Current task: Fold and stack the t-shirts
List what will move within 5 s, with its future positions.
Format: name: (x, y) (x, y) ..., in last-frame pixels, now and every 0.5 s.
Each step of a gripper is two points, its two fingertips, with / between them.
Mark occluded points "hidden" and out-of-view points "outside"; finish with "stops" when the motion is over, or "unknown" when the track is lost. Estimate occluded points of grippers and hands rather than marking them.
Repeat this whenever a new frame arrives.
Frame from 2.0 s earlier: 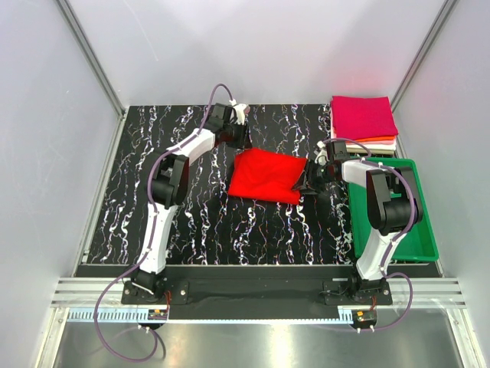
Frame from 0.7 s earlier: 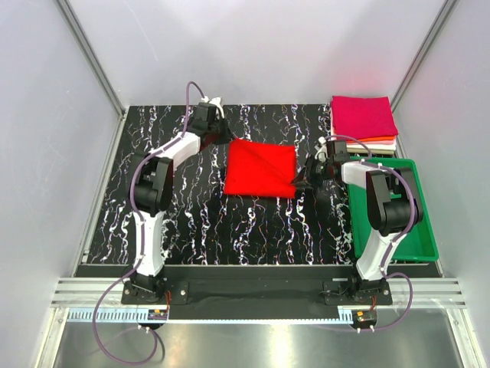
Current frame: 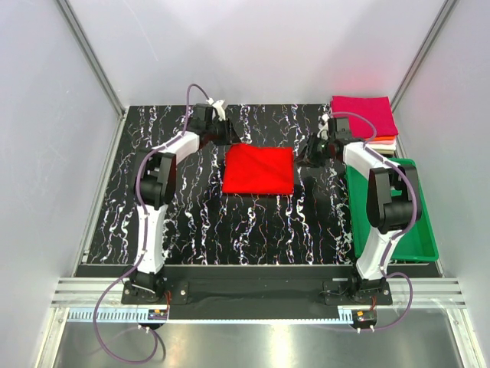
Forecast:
folded red t-shirt: (259, 169) (259, 169) (262, 168) (263, 169) (263, 169) (263, 168) (263, 168) (263, 168) (263, 168) (264, 167) (272, 162)
robot's left gripper: (235, 141)/(240, 140) (232, 146)/(239, 145) (231, 149)/(239, 148) (236, 173)/(244, 171) (236, 148)/(245, 147) (228, 147)/(236, 145) (228, 142)/(235, 140) (234, 136)/(241, 135) (236, 149)/(242, 147) (231, 146)/(239, 144) (221, 147)/(232, 148)
robot's right gripper: (295, 161)/(298, 163) (289, 163)/(291, 164) (293, 154)/(295, 155) (287, 178)/(288, 179) (281, 162)/(283, 164) (282, 164)/(284, 165) (284, 155)/(292, 159) (287, 148)/(299, 153) (287, 153)/(300, 157) (291, 154)/(296, 156) (295, 154)/(295, 154)

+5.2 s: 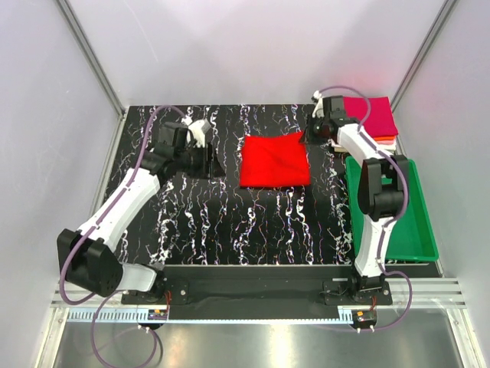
folded red t-shirt: (275, 160) (300, 145) (323, 126) (341, 114) (355, 115) (357, 114) (358, 113) (360, 112) (361, 113) stops
robot's left gripper: (213, 174)/(224, 174) (209, 183)/(220, 185) (207, 181)/(219, 183) (206, 181)/(219, 183) (207, 182)/(219, 184) (206, 183)/(218, 185) (205, 183)/(218, 185) (205, 183)/(218, 186) (206, 187)/(219, 190) (205, 187)/(219, 189) (204, 167)/(218, 170)
robot's right gripper: (302, 141)/(302, 141) (319, 129)/(319, 129) (335, 97)/(335, 97) (364, 85)/(364, 85) (379, 90)/(379, 90) (385, 89)/(385, 89) (387, 86)/(387, 86) (391, 81)/(391, 81) (388, 82)/(408, 79) (385, 85)/(394, 86) (354, 121)/(360, 125)

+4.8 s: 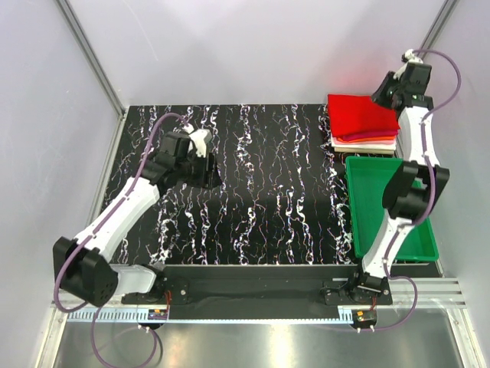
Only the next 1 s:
robot's left gripper: (207, 180)/(221, 183) (195, 161)/(214, 166) (187, 170)/(210, 177)
robot's right gripper: (372, 95)/(377, 97) (338, 146)/(356, 160) (343, 160)/(363, 175)

